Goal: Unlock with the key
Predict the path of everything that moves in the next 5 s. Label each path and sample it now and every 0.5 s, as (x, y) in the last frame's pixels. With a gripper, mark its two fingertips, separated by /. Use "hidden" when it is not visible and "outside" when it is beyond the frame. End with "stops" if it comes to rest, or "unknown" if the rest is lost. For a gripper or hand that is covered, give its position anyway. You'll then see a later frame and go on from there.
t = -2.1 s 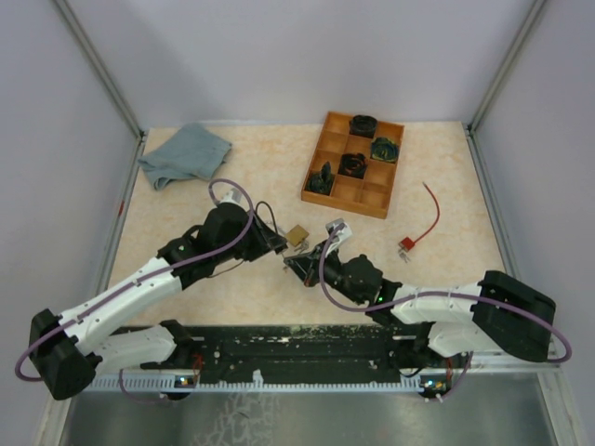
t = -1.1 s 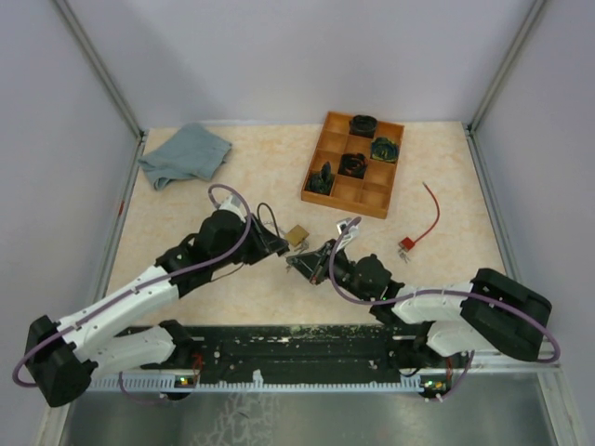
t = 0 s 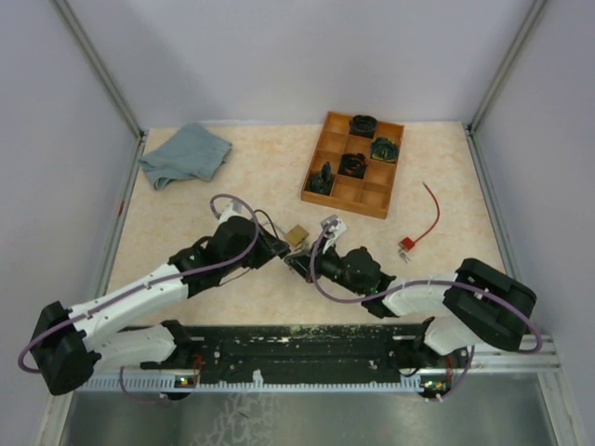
robot's right gripper: (286, 256)/(286, 255) (289, 251)/(290, 251) (289, 250)/(295, 245) (287, 254)/(294, 247) (284, 259)/(290, 254) (283, 263)/(287, 259) (286, 263)/(287, 262) (289, 261)/(289, 260) (287, 262)/(288, 262) (292, 257)/(293, 257) (291, 258)/(292, 258)

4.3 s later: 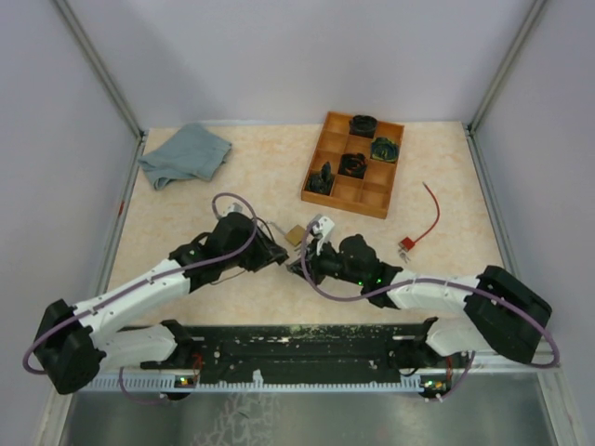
black cable lock: (278, 255) (279, 253) (280, 251) (280, 249) (278, 249) (278, 248) (282, 248) (288, 249) (287, 247) (279, 242) (279, 242)
small keys on a ring: (289, 269) (290, 265) (290, 261) (291, 259) (288, 263) (288, 263) (293, 261) (297, 260) (297, 257) (290, 251) (292, 255)
robot's left gripper: (278, 258)/(285, 253) (280, 260)/(287, 254) (284, 253)/(291, 247) (280, 251)/(286, 245) (277, 250)/(283, 245) (277, 250)/(283, 244) (279, 251)/(285, 245) (290, 253)/(297, 248) (290, 251)/(296, 246) (279, 243)/(284, 237) (278, 244)/(284, 238)
robot's right gripper: (288, 265)/(289, 264) (286, 268)/(287, 267) (289, 255)/(289, 254) (290, 244)/(295, 238) (289, 260)/(294, 253) (285, 259)/(289, 256) (287, 257)/(287, 257) (295, 257)/(296, 256) (293, 253)/(294, 253) (291, 248)/(294, 240) (290, 254)/(294, 247)

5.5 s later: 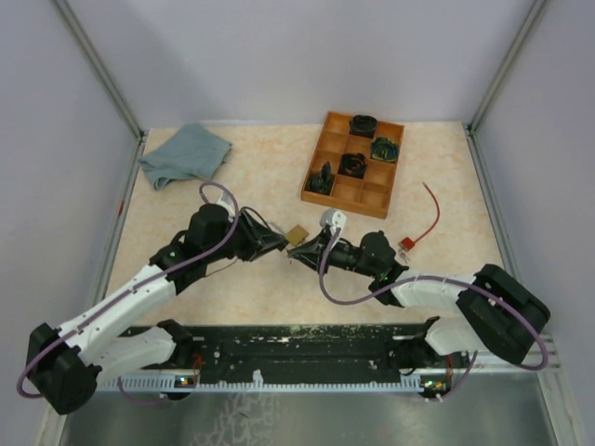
small keys on a ring: (289, 256) (291, 254) (296, 251) (292, 251) (294, 244) (291, 246) (289, 250) (288, 252) (289, 254) (289, 255) (293, 257)
robot's right gripper: (288, 252)/(289, 251) (288, 250)/(289, 249) (293, 246)/(293, 245) (286, 241)/(286, 240) (292, 236)/(292, 235) (287, 245)/(287, 244) (289, 248)/(293, 237) (289, 251)/(293, 241) (286, 250)/(287, 249) stops

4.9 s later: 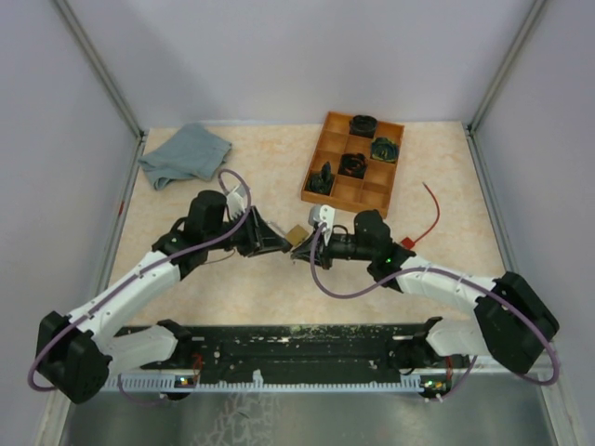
black cable lock: (282, 245) (283, 242) (283, 241) (280, 242) (276, 242) (277, 242) (278, 242) (279, 242) (274, 240) (264, 231) (259, 234)
small keys on a ring: (293, 257) (295, 251) (296, 248) (293, 250) (290, 252) (291, 251) (291, 251) (291, 251) (287, 250) (275, 238) (270, 242)
robot's left gripper: (282, 249)/(288, 246) (279, 253)/(285, 250) (284, 244)/(290, 240) (278, 244)/(284, 240) (275, 243)/(280, 239) (277, 244)/(282, 239) (279, 246)/(283, 241) (279, 245)/(283, 239) (276, 245)/(280, 240) (265, 236)/(273, 227) (263, 237)/(267, 230)
robot's right gripper: (289, 253)/(289, 252) (286, 257)/(287, 256) (289, 241)/(290, 240) (284, 253)/(286, 243) (292, 251)/(296, 237) (286, 250)/(290, 240) (289, 255)/(292, 247) (290, 248)/(291, 247) (285, 247)/(286, 246) (277, 234)/(277, 233) (270, 239)/(271, 238)

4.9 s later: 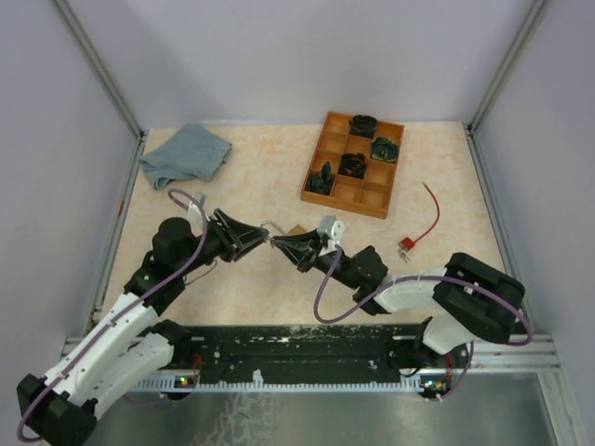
small keys on a ring: (271, 242) (268, 242) (269, 243) (270, 244) (267, 241) (271, 242) (270, 241) (267, 242) (267, 244) (272, 244) (278, 252)
robot's left gripper: (263, 238)/(267, 231) (262, 236)/(266, 229) (262, 234)/(268, 228) (263, 240)/(270, 234) (266, 235)/(272, 230) (269, 239)/(275, 234) (270, 235)/(275, 231) (266, 231)/(269, 230) (264, 234)/(268, 234) (268, 238)/(273, 234) (274, 244)/(278, 238)
robot's right gripper: (271, 239)/(271, 238) (267, 240)/(268, 239) (267, 236)/(268, 235) (268, 241)/(268, 240) (264, 236)/(265, 235) (268, 238)/(268, 237) (268, 236)/(268, 235) (263, 234)/(263, 233) (268, 238)/(268, 238) (284, 237)/(286, 227) (281, 248)/(284, 241)

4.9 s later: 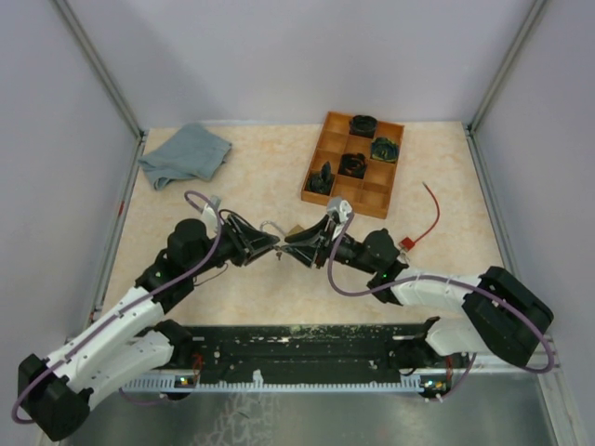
small keys on a ring: (278, 252) (278, 251) (277, 250) (276, 248) (279, 247) (283, 243) (285, 237) (281, 241) (284, 247) stops
robot's left gripper: (274, 244)/(278, 238) (274, 243)/(278, 237) (275, 242)/(279, 236) (274, 243)/(278, 237) (277, 239)/(281, 233) (281, 243)/(285, 236) (285, 231)/(287, 227) (280, 232)/(284, 231) (277, 240)/(282, 236) stops
robot's right gripper: (281, 246)/(284, 239) (276, 255)/(279, 248) (274, 250)/(276, 244) (273, 245)/(274, 244) (275, 238)/(275, 237) (277, 239)/(278, 238) (282, 229)/(282, 228) (279, 233)/(278, 232) (287, 242)/(291, 231) (286, 246)/(290, 238) (283, 247)/(286, 243)

